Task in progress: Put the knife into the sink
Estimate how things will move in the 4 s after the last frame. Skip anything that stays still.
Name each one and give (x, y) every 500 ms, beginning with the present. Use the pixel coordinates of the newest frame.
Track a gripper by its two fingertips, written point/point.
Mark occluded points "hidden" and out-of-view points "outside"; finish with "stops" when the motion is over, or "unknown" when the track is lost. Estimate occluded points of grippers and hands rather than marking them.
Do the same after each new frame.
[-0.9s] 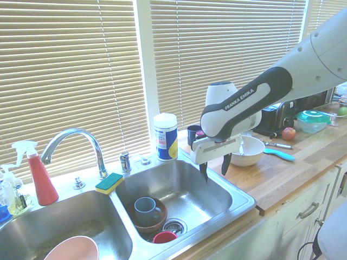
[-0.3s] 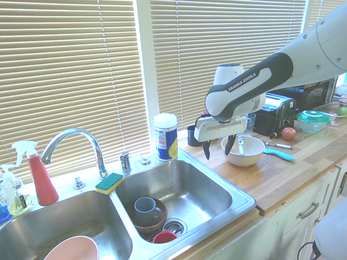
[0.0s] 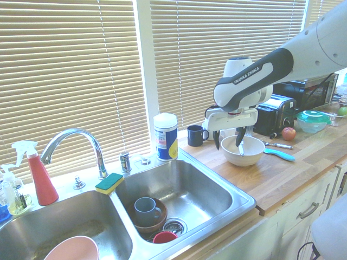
small silver knife: (241, 145) (241, 145) (241, 145) (241, 145) (241, 146) (215, 154) (191, 168) (186, 196) (182, 217)
robot gripper: (218, 150)/(237, 146) (234, 150)/(253, 148) (234, 151)/(251, 150) (237, 154)/(247, 152) (240, 154)/(246, 153) (214, 161)/(219, 159) (191, 174)/(195, 172) (185, 203)/(190, 201) (182, 225)/(186, 222)

